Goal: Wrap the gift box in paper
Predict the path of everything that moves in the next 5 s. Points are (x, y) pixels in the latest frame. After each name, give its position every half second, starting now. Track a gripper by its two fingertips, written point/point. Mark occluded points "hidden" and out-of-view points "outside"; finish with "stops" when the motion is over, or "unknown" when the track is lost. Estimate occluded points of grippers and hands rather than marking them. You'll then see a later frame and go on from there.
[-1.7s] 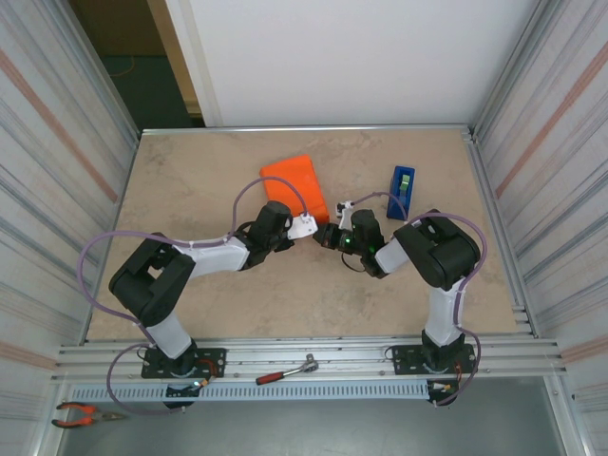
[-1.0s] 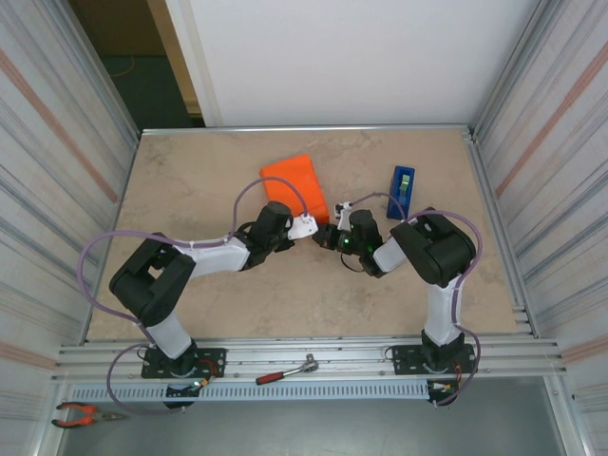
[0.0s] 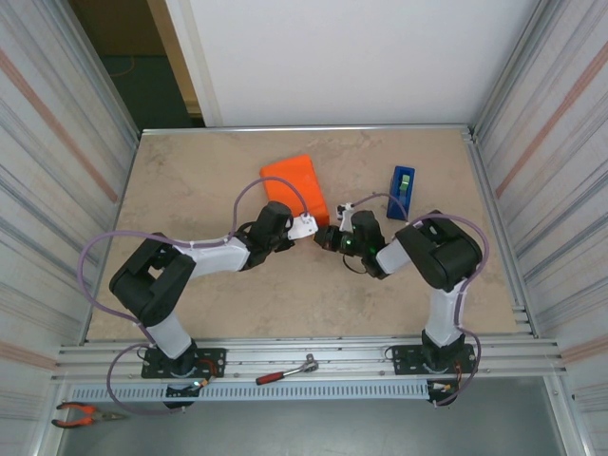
gift box in orange wrapping paper: (295, 196) (293, 194) (292, 193) (292, 193) (292, 194) (292, 195) (292, 196) (293, 197) (296, 200) (301, 203) (302, 208)
robot's left gripper: (290, 216)/(294, 225) (290, 216)/(294, 225) (290, 216)/(293, 225) (290, 216)/(293, 225) (287, 210)/(292, 222) (233, 158)/(259, 166) (247, 178)/(266, 169) (259, 183)/(269, 177) (271, 173)/(272, 173) (285, 170)/(285, 170) (278, 198)/(279, 198)
robot's right gripper: (312, 232)/(312, 232) (307, 219)/(307, 219) (307, 220)/(307, 220) (307, 218)/(307, 218) (319, 221)/(319, 221) (327, 217)/(346, 221) (346, 215)/(375, 225) (345, 228)/(372, 238) (341, 227)/(368, 237) (344, 217)/(370, 226) (327, 223)/(354, 225)

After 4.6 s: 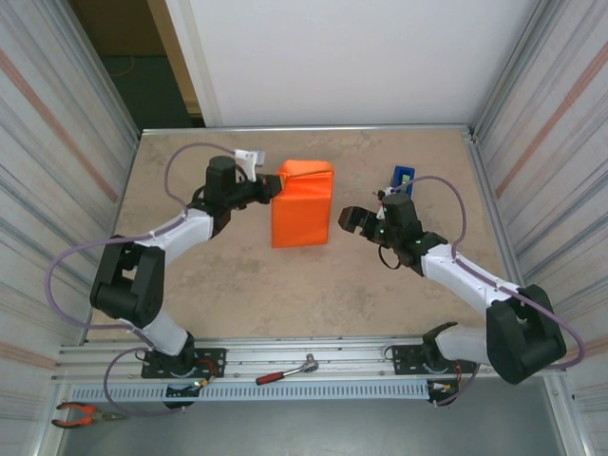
gift box in orange wrapping paper: (302, 203) (302, 210) (301, 216) (301, 222) (301, 225) (300, 225) (299, 224) stops
robot's left gripper: (283, 179)/(283, 179) (279, 199)/(280, 199) (274, 201)/(284, 204) (253, 191)/(280, 199) (261, 206)/(289, 212) (262, 203)/(283, 207) (268, 203)/(280, 206) (278, 201)/(278, 201) (279, 198)/(279, 199) (275, 200)/(285, 202) (268, 195)/(289, 201)
robot's right gripper: (343, 216)/(370, 225) (324, 220)/(351, 222) (314, 207)/(342, 208) (315, 212)/(343, 212) (314, 217)/(341, 217) (318, 212)/(347, 211) (312, 211)/(336, 210) (314, 213)/(328, 212) (323, 209)/(328, 209) (321, 209)/(326, 209) (317, 209)/(323, 208)

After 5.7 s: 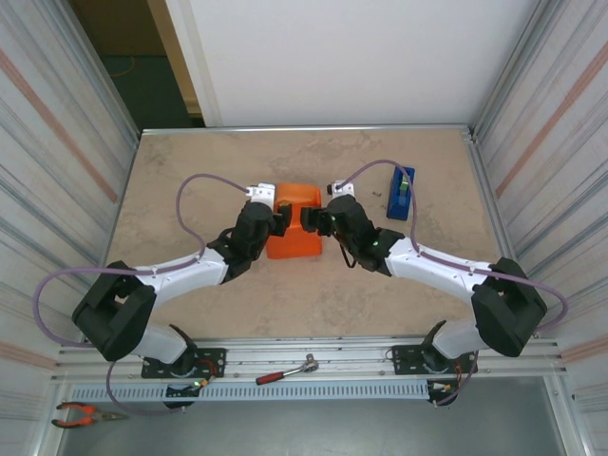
robot's left gripper: (265, 201)/(285, 204) (264, 199)/(287, 203) (234, 203)/(259, 203) (256, 204)/(269, 205) (257, 203)/(271, 202) (261, 200)/(269, 200) (262, 201)/(270, 201) stops
robot's right gripper: (308, 208)/(336, 205) (307, 204)/(333, 205) (307, 205)/(331, 207) (307, 205)/(331, 207) (307, 206)/(331, 208) (314, 199)/(347, 201) (308, 206)/(339, 204) (315, 204)/(327, 203) (323, 196)/(324, 196) (324, 193)/(324, 193) (325, 183)/(353, 184)

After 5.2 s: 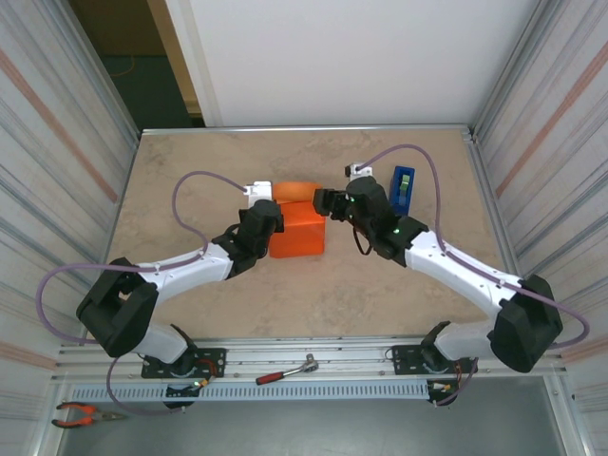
robot's left gripper: (266, 201)/(269, 201) (266, 201)/(269, 201) (244, 199)/(265, 198) (247, 205)/(269, 204) (265, 205)/(278, 205) (267, 200)/(280, 200) (268, 200)/(280, 200) (266, 198)/(285, 198) (266, 203)/(286, 203) stops
robot's right gripper: (321, 191)/(348, 191) (315, 200)/(340, 201) (316, 201)/(338, 205) (315, 203)/(336, 212) (316, 203)/(336, 213) (317, 205)/(338, 215) (314, 208)/(338, 214) (313, 206)/(334, 211) (312, 206)/(333, 212) (312, 207)/(336, 210) (322, 205)/(327, 206)

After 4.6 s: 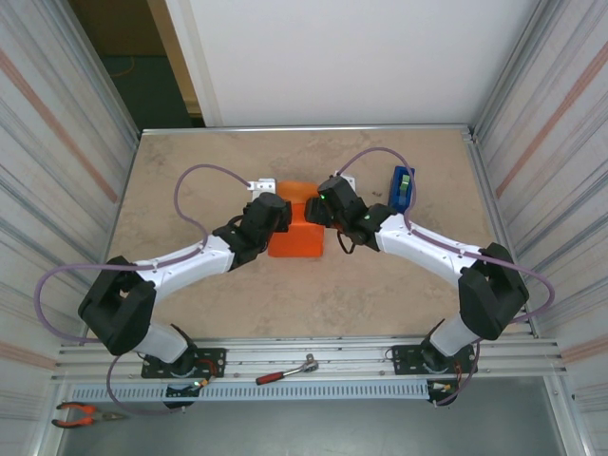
robot's right gripper: (313, 207)/(336, 209) (319, 205)/(332, 206) (323, 203)/(327, 203) (324, 199)/(328, 199) (323, 192)/(332, 193) (345, 181)/(371, 189) (329, 196)/(352, 202) (320, 195)/(339, 195) (322, 190)/(334, 190) (323, 185)/(344, 186) (353, 201)/(353, 201)

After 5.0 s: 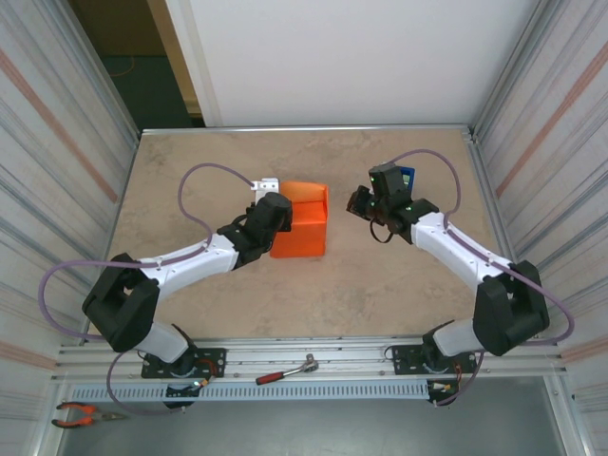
robot's right gripper: (353, 201)/(353, 201) (333, 201)/(333, 201) (326, 200)/(326, 200) (330, 195)/(330, 195) (321, 196)/(321, 196) (331, 186)/(347, 194) (315, 176)/(342, 178) (320, 193)/(336, 190) (321, 185)/(325, 184) (363, 183)/(370, 187) (336, 197)/(336, 197)

